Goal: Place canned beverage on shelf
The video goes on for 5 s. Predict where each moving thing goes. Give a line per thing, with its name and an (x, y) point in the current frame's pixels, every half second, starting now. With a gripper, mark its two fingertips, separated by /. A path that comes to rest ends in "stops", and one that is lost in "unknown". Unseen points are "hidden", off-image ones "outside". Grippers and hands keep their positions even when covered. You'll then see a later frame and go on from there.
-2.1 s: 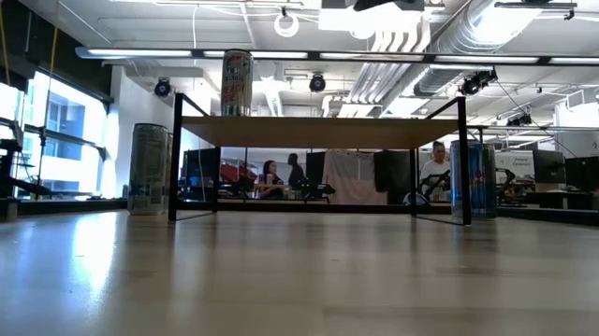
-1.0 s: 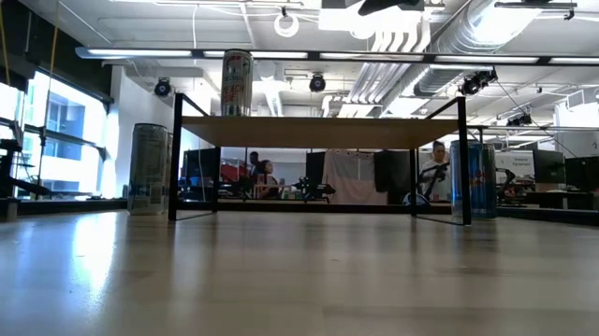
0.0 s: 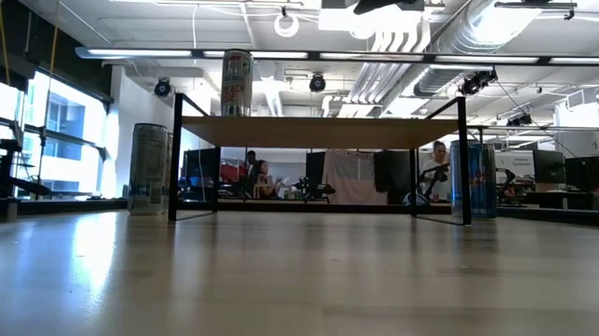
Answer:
robot's right gripper: outside/(356, 13) outside/(355, 14) outside/(357, 16) outside/(353, 23) outside/(346, 29) stops

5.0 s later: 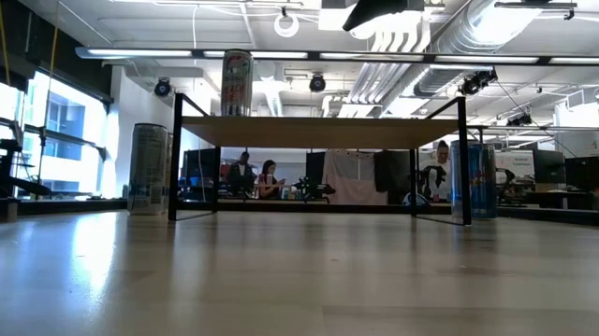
silver Celsius can with red band: hidden hidden hidden (258, 1) (266, 17) (273, 34) (268, 47) (253, 67) (251, 63) (241, 45) (237, 40)
robot's left gripper: outside outside outside outside (263, 17)/(265, 7) (263, 22)/(268, 7) (256, 41)/(262, 28) (246, 57)/(252, 45) (245, 55)/(251, 43) (236, 33)/(238, 20) (240, 35)/(231, 27)
robot's right gripper: outside/(345, 29) outside/(333, 16) outside outside outside outside outside/(347, 14) outside/(330, 27) stops

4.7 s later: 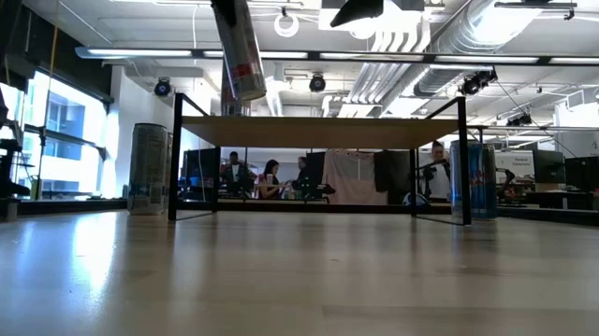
silver Celsius can with red band: (238, 46) (236, 35) (236, 37) (230, 42) (206, 62) (209, 64) (211, 66) (212, 67) stops
robot's left gripper: (237, 36)/(234, 26) (236, 23)/(225, 12) (232, 27)/(227, 15) (233, 27)/(227, 15) (205, 53)/(196, 40) (214, 55)/(207, 44) (212, 56)/(205, 45) (212, 56)/(206, 45) (213, 56)/(205, 44) (213, 59)/(205, 46) (217, 45)/(212, 32)

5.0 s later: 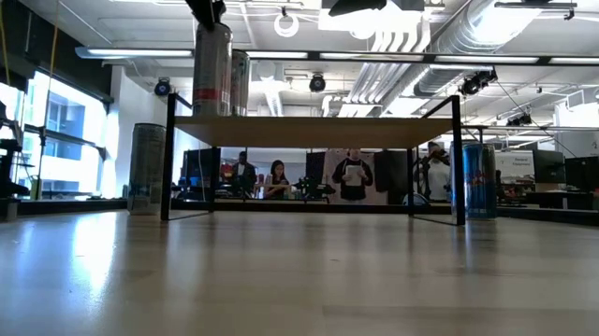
silver Celsius can with red band: (212, 72) (212, 71) (212, 71) (210, 71) (208, 72) (205, 69) (203, 67) stops
robot's left gripper: (217, 45)/(212, 32) (214, 34)/(213, 20) outside outside outside outside outside outside (161, 20)/outside (168, 38)/(181, 10) (168, 40)/(183, 13)
robot's right gripper: outside/(329, 15) outside/(322, 7) outside/(265, 26) (234, 24)/(243, 55) (215, 41)/(224, 65) (212, 36)/(223, 65) (213, 40)/(224, 71) (232, 35)/(241, 65) (213, 23)/(223, 54) (199, 29)/(209, 61) (199, 30)/(206, 52)

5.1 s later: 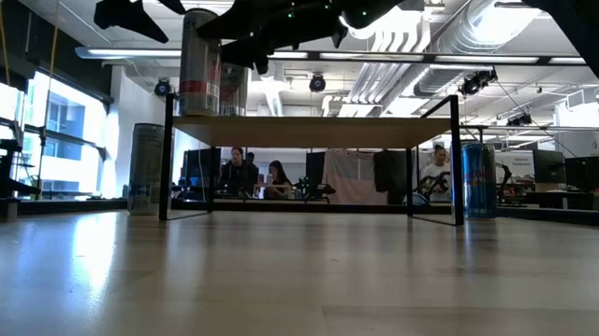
silver Celsius can with red band: (200, 63) (211, 69) (217, 70) (224, 73) stops
robot's left gripper: (168, 40)/(184, 16) (154, 30)/(170, 5) (148, 23)/outside stops
robot's right gripper: (200, 31)/(206, 52) (203, 35)/(211, 55) (210, 38)/(232, 54) (220, 47)/(243, 62) (217, 52)/(241, 65) (216, 53)/(240, 67) (214, 54)/(238, 68) (214, 55)/(238, 68) (211, 56)/(244, 73) (211, 51)/(244, 68) (228, 49)/(260, 64)

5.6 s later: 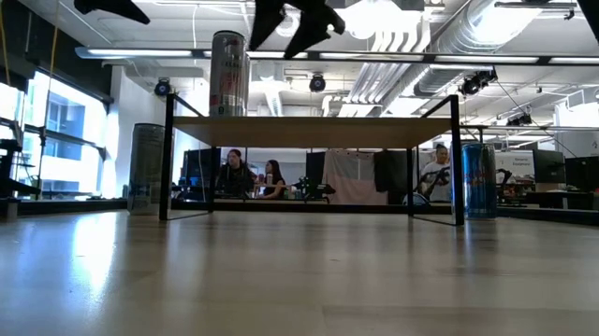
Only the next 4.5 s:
robot's left gripper: (149, 21)/outside (150, 16)/outside outside outside outside outside outside outside outside outside
robot's right gripper: (254, 48)/(285, 58) (315, 51)/(345, 51) (380, 50)/(417, 56) outside/(394, 5) outside outside outside outside outside outside

